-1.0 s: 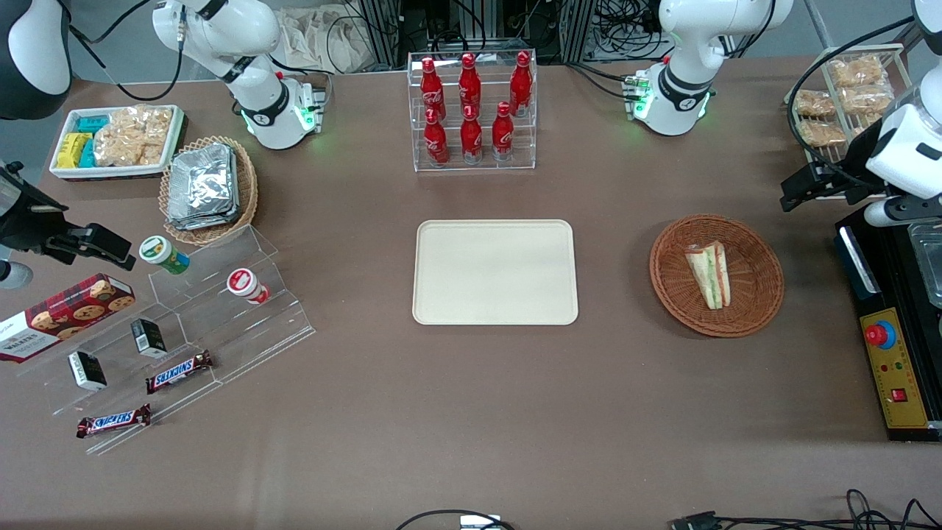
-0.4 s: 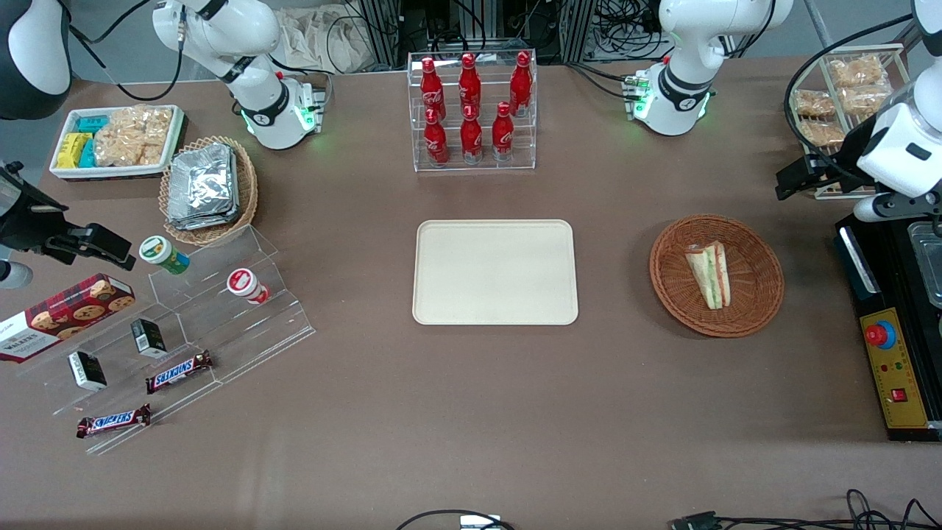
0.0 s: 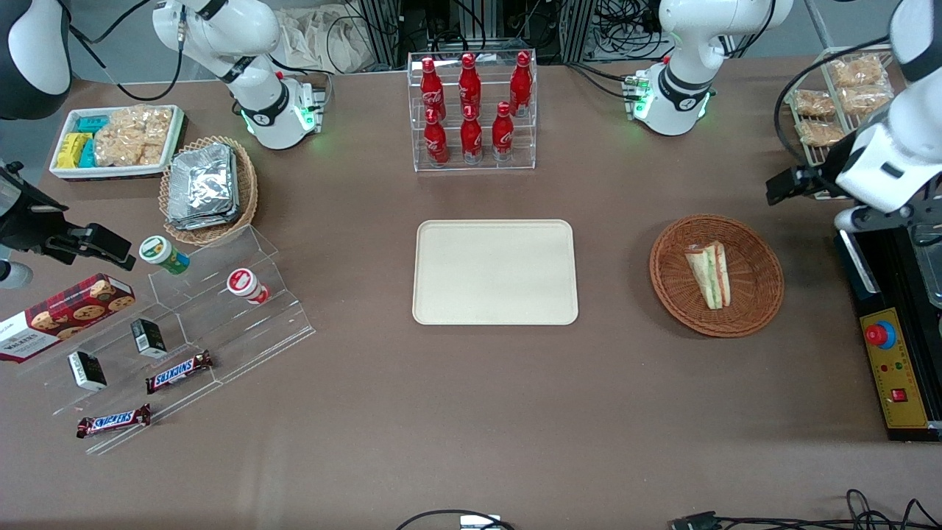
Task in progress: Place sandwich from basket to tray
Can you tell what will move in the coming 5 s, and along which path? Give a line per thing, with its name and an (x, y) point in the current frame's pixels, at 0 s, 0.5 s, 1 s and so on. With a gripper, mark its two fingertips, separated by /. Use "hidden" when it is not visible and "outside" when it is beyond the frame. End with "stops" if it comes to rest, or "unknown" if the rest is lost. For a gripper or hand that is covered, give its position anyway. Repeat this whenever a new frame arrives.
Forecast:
wrapped triangular sandwich: (709, 274) (709, 274) (709, 274) (709, 274) (709, 274) (714, 270) (732, 253) (728, 234) (715, 215) (626, 211) (547, 228)
gripper: (772, 199)/(829, 192) (730, 236)/(777, 230) (708, 253)/(751, 247) (698, 272)/(737, 266) (696, 273)/(734, 266) (702, 273)/(718, 270) (722, 259)/(730, 257) (769, 198)/(779, 196) (753, 179)/(764, 178) (602, 183)/(613, 182) (531, 208)/(540, 206)

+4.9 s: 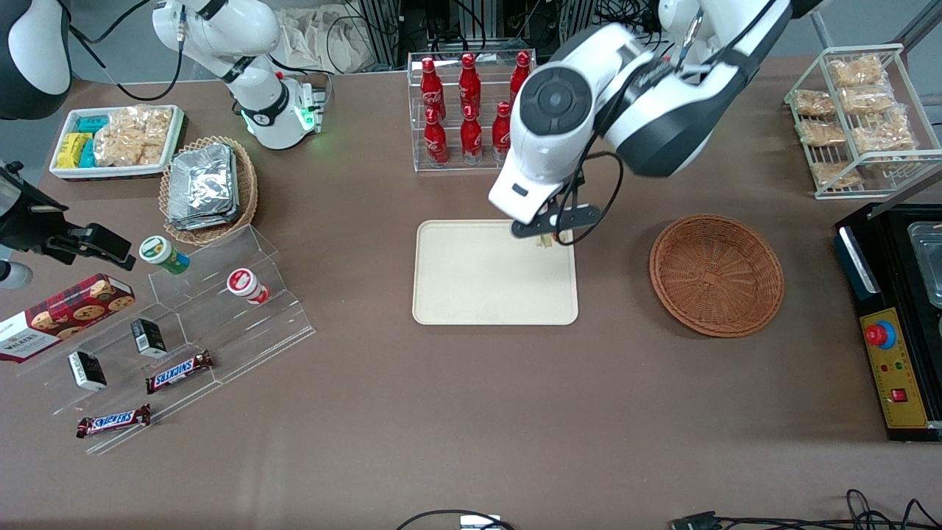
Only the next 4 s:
wrapped triangular sandwich: (548, 224) (544, 249) (541, 265) stops
gripper: (533, 201)/(542, 199) (527, 244)/(535, 243) (532, 264)/(539, 263) (533, 265)/(544, 264) (522, 267)/(559, 265) (538, 261)/(581, 256) (657, 237)/(711, 231) (762, 222)/(819, 215) (791, 215)/(850, 207)

